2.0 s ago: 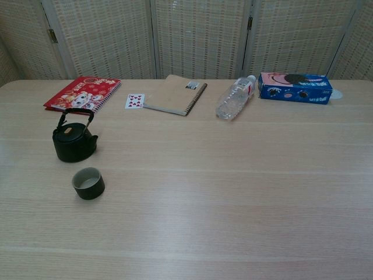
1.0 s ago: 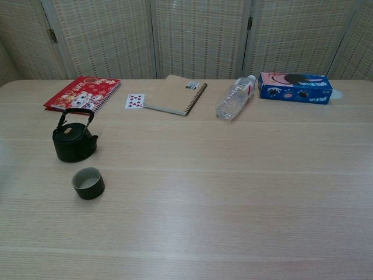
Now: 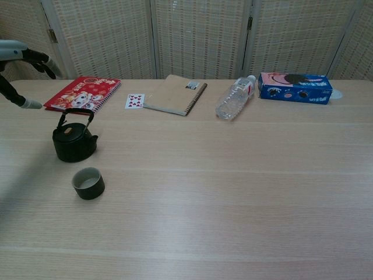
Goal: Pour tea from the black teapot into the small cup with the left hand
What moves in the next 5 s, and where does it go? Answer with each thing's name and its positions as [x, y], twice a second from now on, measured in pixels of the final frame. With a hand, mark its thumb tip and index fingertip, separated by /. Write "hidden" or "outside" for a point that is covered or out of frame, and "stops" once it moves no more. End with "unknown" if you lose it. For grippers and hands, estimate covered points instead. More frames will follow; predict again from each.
black teapot: [75, 139] [75, 139] [75, 139] [74, 139] [74, 140] [72, 141] [72, 143] [72, 143] [74, 139] [78, 131] [79, 128]
left robot hand: [41, 106]/[61, 76] [76, 101]/[77, 85] [93, 105]/[90, 100] [98, 113]/[93, 109] [97, 112]/[93, 107] [84, 113]/[90, 103] [57, 134]/[82, 99] [54, 149]/[87, 105] [56, 148]/[90, 105] [55, 137]/[83, 99] [50, 136]/[74, 104]

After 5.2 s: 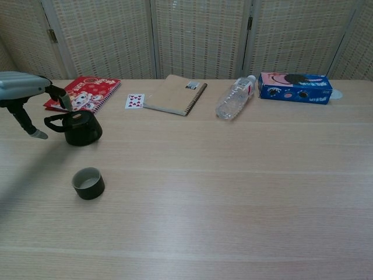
black teapot: [79, 128] [79, 128] [79, 128] [79, 128] [78, 129] [77, 130] [76, 131] [73, 132] [73, 132] [71, 132] [69, 132]
left robot hand: [47, 138]/[71, 110] [47, 143]/[71, 119] [45, 147]/[67, 123] [45, 151]/[65, 127] [47, 155]/[64, 134] [45, 160]/[58, 142] [46, 164]/[50, 147] [50, 160]/[38, 141] [58, 152]/[43, 128] [62, 144]/[43, 121] [64, 138]/[43, 114]

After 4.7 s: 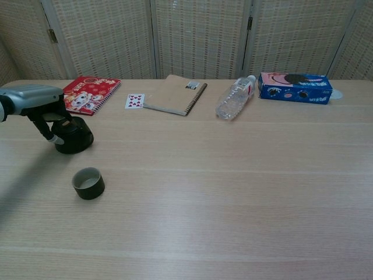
black teapot: [71, 132] [68, 132] [63, 130] [65, 127] [65, 122] [61, 120] [57, 122] [58, 126] [62, 133] [63, 139] [62, 141]
left robot hand: [64, 142]/[44, 119] [64, 135]/[42, 111] [69, 128]/[39, 106] [77, 113]/[40, 100] [79, 106]/[38, 95] [75, 105]/[34, 91] [72, 101]/[32, 93] [73, 102]/[33, 98] [79, 111]/[37, 106] [84, 120]/[43, 115] [84, 124]/[45, 120]

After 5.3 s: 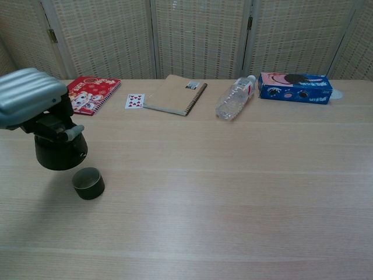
black teapot: [60, 142] [57, 143] [54, 141] [51, 139] [50, 137] [51, 139] [55, 144] [60, 143] [68, 134] [74, 129] [72, 131]
left robot hand: [83, 127]/[44, 122] [82, 132]/[42, 126] [80, 131]/[40, 125] [78, 130]/[38, 124] [77, 129]/[37, 123] [77, 131]/[37, 124] [78, 131]/[38, 125] [79, 120]/[38, 117] [83, 98]/[44, 100] [90, 86]/[51, 93] [91, 94]/[51, 101]

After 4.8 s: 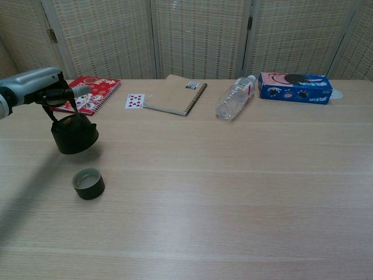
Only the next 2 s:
black teapot: [73, 129] [71, 135] stops
left robot hand: [90, 89]/[51, 96] [91, 101]/[51, 109] [94, 106]/[55, 114] [93, 106]/[69, 114] [92, 106]/[80, 104]

